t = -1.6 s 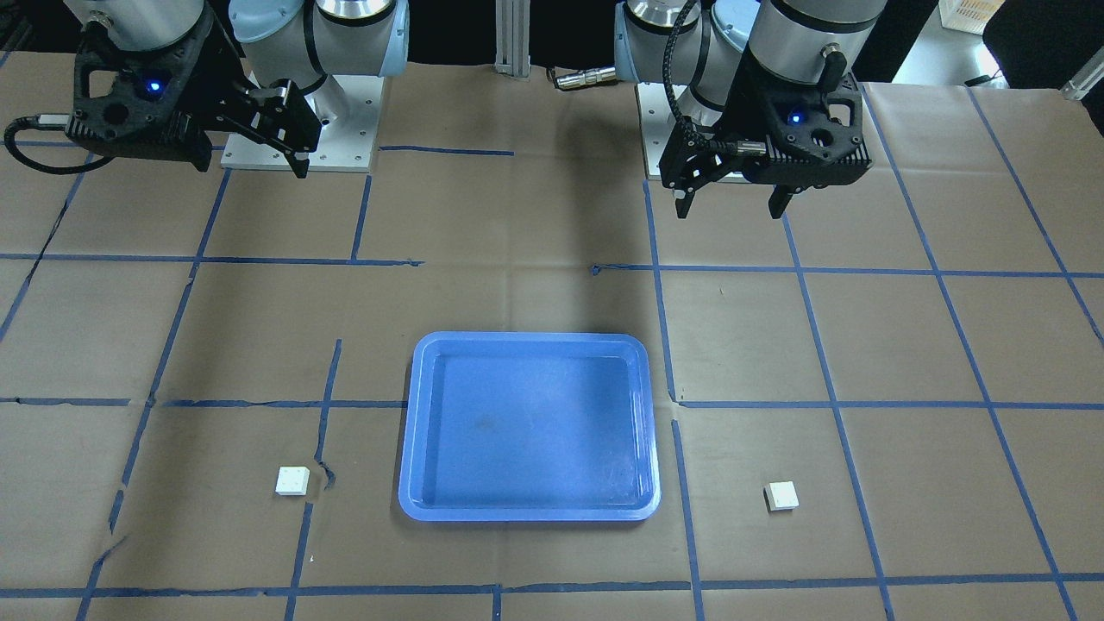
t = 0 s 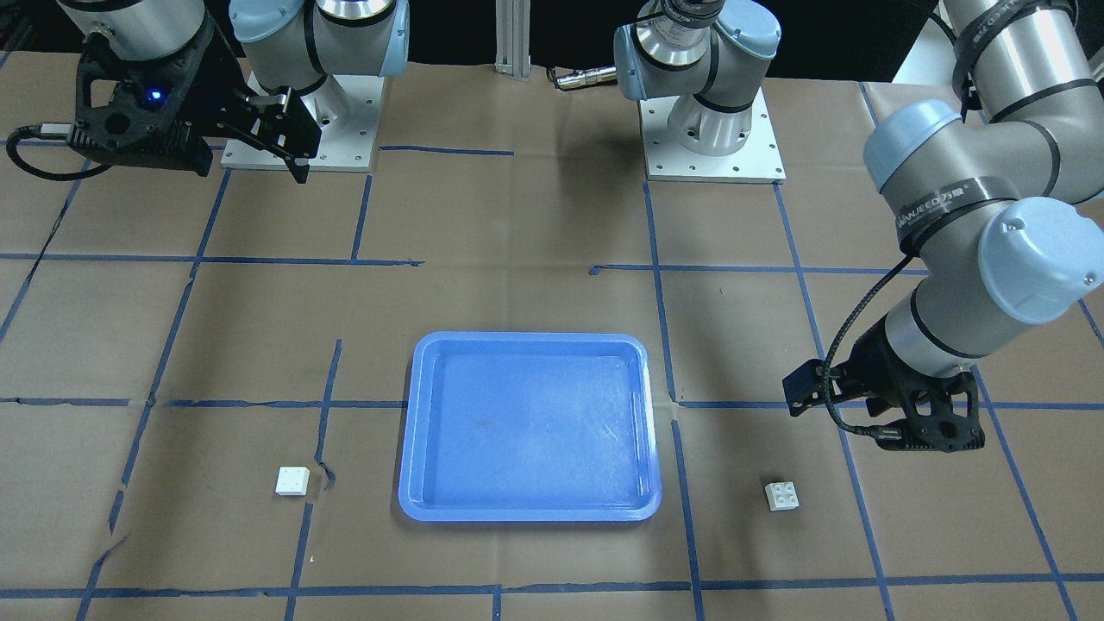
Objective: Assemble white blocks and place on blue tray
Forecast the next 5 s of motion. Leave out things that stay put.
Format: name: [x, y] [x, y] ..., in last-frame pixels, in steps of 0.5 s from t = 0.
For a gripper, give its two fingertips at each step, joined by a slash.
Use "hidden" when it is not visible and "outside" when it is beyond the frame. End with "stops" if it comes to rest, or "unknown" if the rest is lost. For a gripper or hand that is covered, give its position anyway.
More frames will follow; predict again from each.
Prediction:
white block: [781, 497] [781, 497] [781, 497] [768, 492] [743, 483] [709, 469] [591, 417] [570, 414] [550, 411] [535, 409] [535, 409]
robot's left gripper: [863, 409]/[791, 409] [838, 482]/[774, 482] [823, 491]/[762, 491] [801, 488]/[764, 488] [795, 490]/[772, 490] [719, 472]/[694, 465] [598, 432]/[579, 416] [551, 424]/[544, 402] [545, 418]/[542, 396] [544, 424]/[541, 400] [546, 437]/[540, 380]
robot's right gripper: [303, 179]/[213, 172] [303, 177]/[212, 190] [278, 193]/[205, 249] [174, 256]/[131, 335] [157, 336]/[126, 417] [203, 401]/[186, 480] [251, 435]/[237, 506] [282, 446]/[269, 513] [291, 448]/[280, 513] [293, 458]/[285, 509] [291, 475]/[287, 501]

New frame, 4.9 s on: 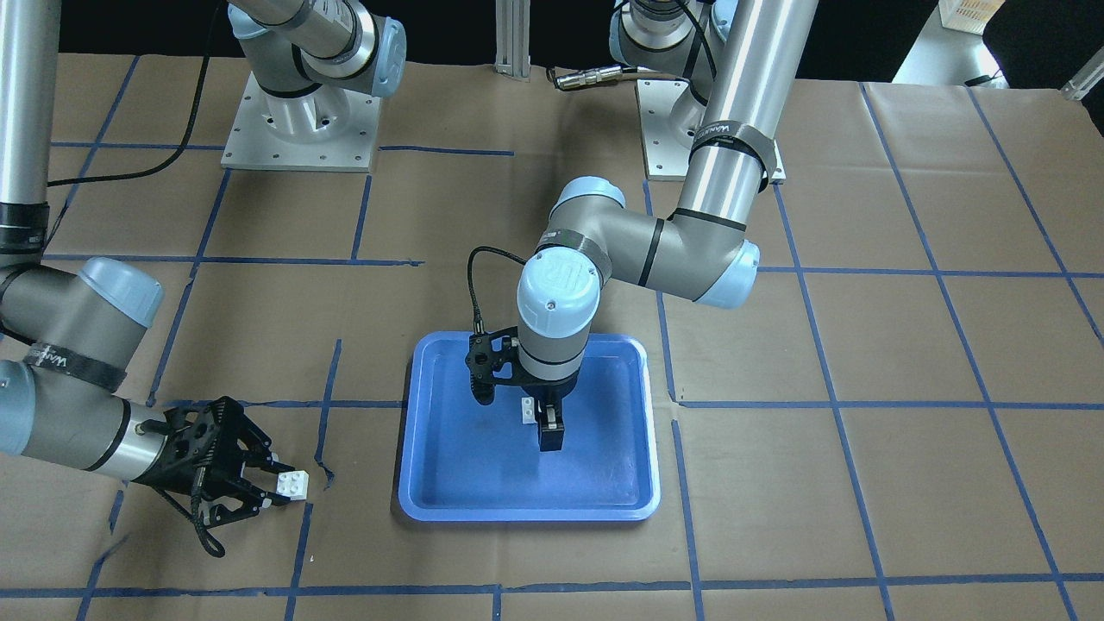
white block: [293, 485] [287, 475] [282, 465] [345, 450] [415, 435] [486, 420] [507, 411] stops
robot's left gripper: [546, 437]/[540, 384] [569, 393]/[559, 331] [626, 288]/[603, 225] [678, 215]/[616, 169] [752, 197]/[667, 187] [774, 195]/[690, 193] [784, 187]/[700, 186] [784, 150]/[702, 149] stops
robot's right gripper: [292, 475]/[288, 500] [281, 479]/[275, 505] [280, 457]/[273, 485] [386, 426]/[380, 452] [477, 410]/[472, 433] [503, 407]/[500, 430] [505, 401]/[502, 422] stops

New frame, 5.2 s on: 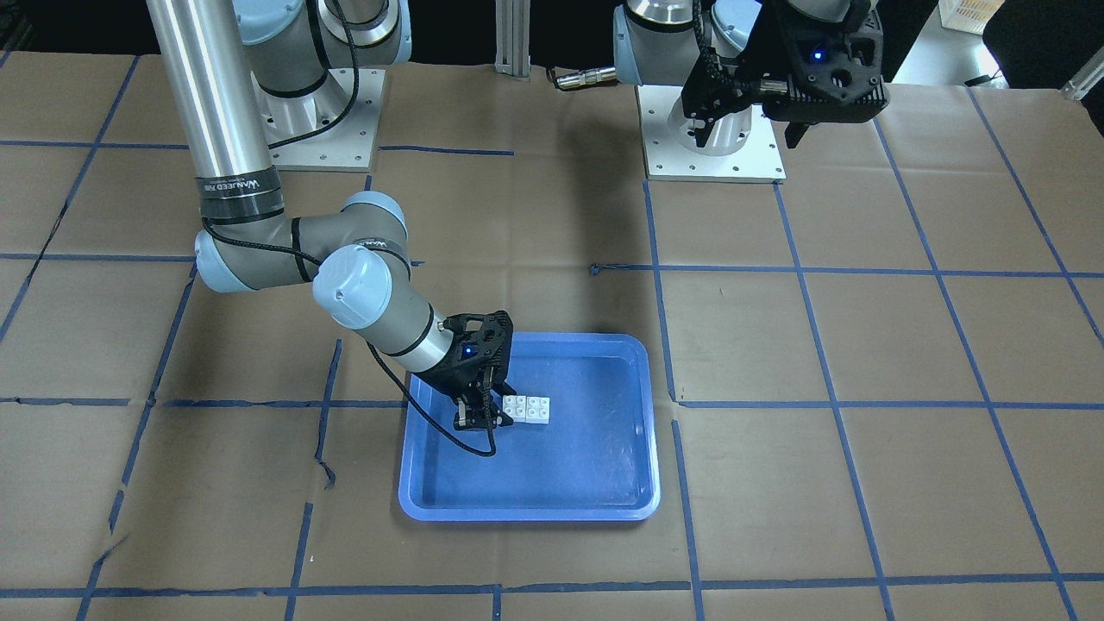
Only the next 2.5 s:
robot's right gripper: [513, 397]/[510, 422] [513, 396]/[509, 424] [512, 391]/[498, 448] [476, 394]/[445, 455] [400, 356]/[348, 413] [322, 294]/[242, 326]

